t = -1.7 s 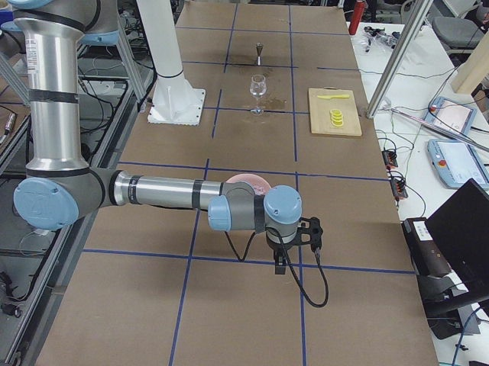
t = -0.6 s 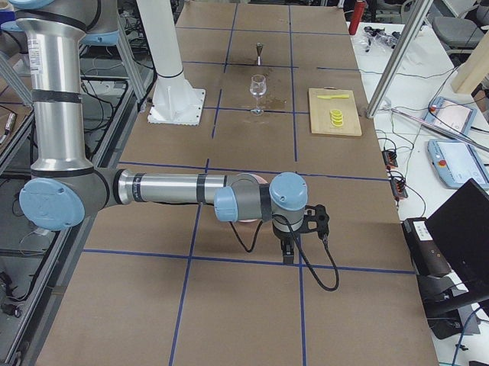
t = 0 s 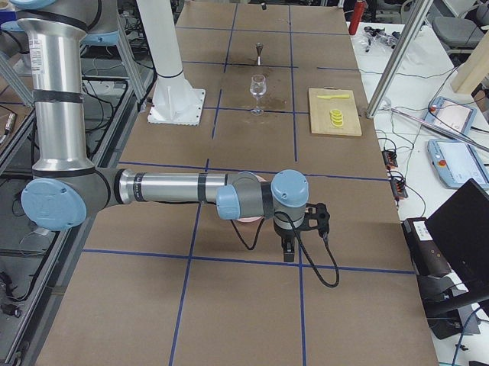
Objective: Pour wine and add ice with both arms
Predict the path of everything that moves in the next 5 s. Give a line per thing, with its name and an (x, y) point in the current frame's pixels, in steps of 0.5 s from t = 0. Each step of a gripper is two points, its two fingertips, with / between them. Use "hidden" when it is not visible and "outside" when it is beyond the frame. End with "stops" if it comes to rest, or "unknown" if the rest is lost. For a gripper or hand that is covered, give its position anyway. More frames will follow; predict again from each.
robot's left gripper: (264, 5)/(264, 11) (254, 25)/(255, 31) (242, 38)/(245, 44) (241, 44)/(244, 52) (245, 50)/(248, 58) (248, 52)/(251, 60) (253, 50)/(256, 58) (256, 54)/(259, 62) (259, 52)/(262, 59) stops
robot's right gripper: (286, 228)/(288, 256) (285, 228)/(287, 255) (286, 225)/(287, 251) (288, 215)/(289, 242) (289, 209)/(289, 236) (286, 195)/(283, 220) (279, 175)/(274, 199) (276, 167)/(271, 189) (274, 160)/(268, 182) stops

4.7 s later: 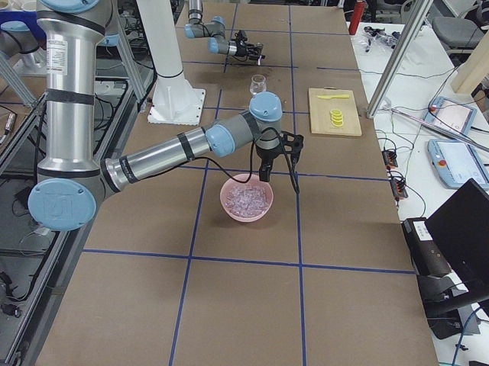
steel jigger: (259, 54) (259, 54) (259, 54) (259, 53) (261, 48) (265, 45) (270, 42) (274, 39) (277, 36) (277, 41) (275, 48)
robot's left gripper: (260, 52)/(263, 59) (261, 53)/(263, 59) (261, 54)/(263, 59) (262, 56)/(263, 58) (263, 51)/(264, 53) (267, 47)/(268, 48) (273, 46)/(274, 48) (279, 42)/(280, 44) (282, 39)/(282, 41) (282, 43)/(282, 45) (281, 53)/(280, 55)

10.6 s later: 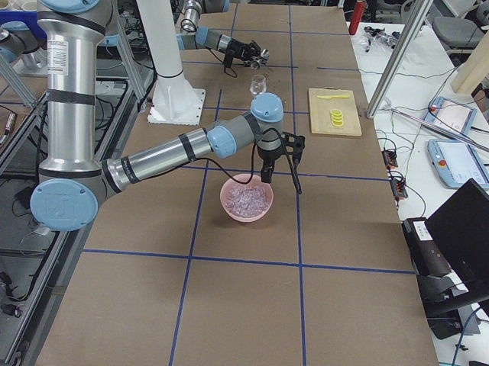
steel jigger: (261, 59) (259, 53) (259, 50) (261, 45) (262, 40) (263, 37) stops
robot's left gripper: (267, 61)/(265, 64) (266, 55)/(265, 59) (266, 50)/(265, 55) (267, 47)/(265, 50) (268, 41)/(267, 45) (269, 39)/(268, 42) stops
robot's right gripper: (274, 160)/(269, 181) (275, 161)/(270, 182) (273, 161)/(269, 182) (266, 166)/(262, 186) (256, 175)/(253, 193) (251, 178)/(248, 196) (250, 183)/(247, 200) (247, 187)/(245, 203) (246, 192)/(245, 203) (246, 194)/(245, 204) (246, 196)/(245, 201)

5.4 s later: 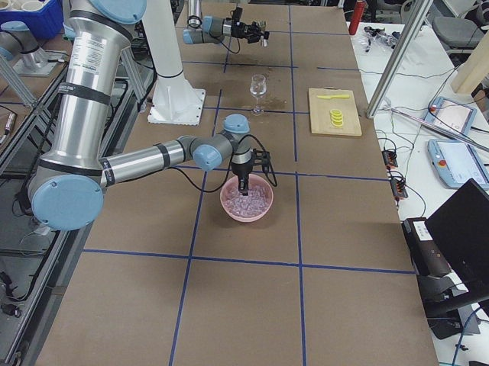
steel jigger: (264, 34) (263, 34) (262, 35) (261, 40) (260, 44) (258, 47) (256, 50) (255, 51) stops
clear ice cube: (244, 194) (246, 183) (248, 172) (249, 159) (251, 147) (252, 144) (253, 141) (254, 139) (254, 136) (254, 134) (254, 132)
robot's left gripper: (268, 36)/(267, 39) (267, 36)/(267, 39) (266, 37)/(265, 39) (264, 44)/(264, 46) (264, 48)/(263, 49) (261, 50)/(261, 52) (259, 52)/(259, 54) (258, 55)/(257, 56) stops
robot's right gripper: (246, 191)/(246, 195) (248, 179)/(248, 183) (250, 168)/(250, 172) (250, 156)/(250, 160) (253, 143)/(253, 147) (255, 139)/(255, 143) (256, 137)/(255, 142) (257, 134)/(257, 138) (257, 132)/(257, 136) stops

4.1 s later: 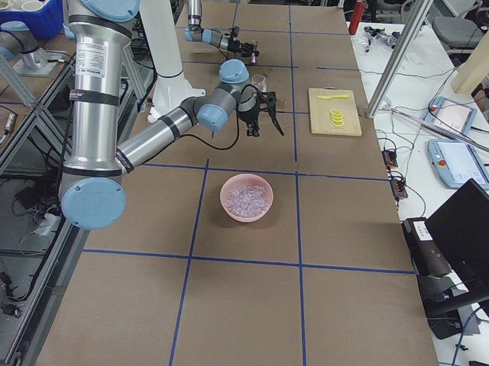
clear ice cube: (254, 136) (254, 133) (254, 131) (254, 129) (254, 125) (254, 122) (254, 118) (254, 117) (254, 115) (253, 108) (253, 94)
robot's left gripper: (257, 55)/(257, 57) (257, 56)/(257, 57) (257, 56)/(257, 58) (257, 55)/(256, 59) (256, 54)/(254, 62) (255, 55)/(252, 63) (254, 51)/(251, 59) (252, 48)/(249, 56) (247, 53)/(242, 61) (238, 53)/(234, 60) (232, 54)/(227, 61)
robot's right gripper: (257, 131)/(257, 136) (257, 129)/(257, 134) (257, 129)/(257, 133) (257, 125)/(257, 129) (256, 118)/(257, 123) (257, 115)/(257, 119) (256, 113)/(257, 118) (256, 112)/(256, 116) (256, 110)/(256, 115) (255, 109)/(255, 113) (253, 95)/(253, 99)

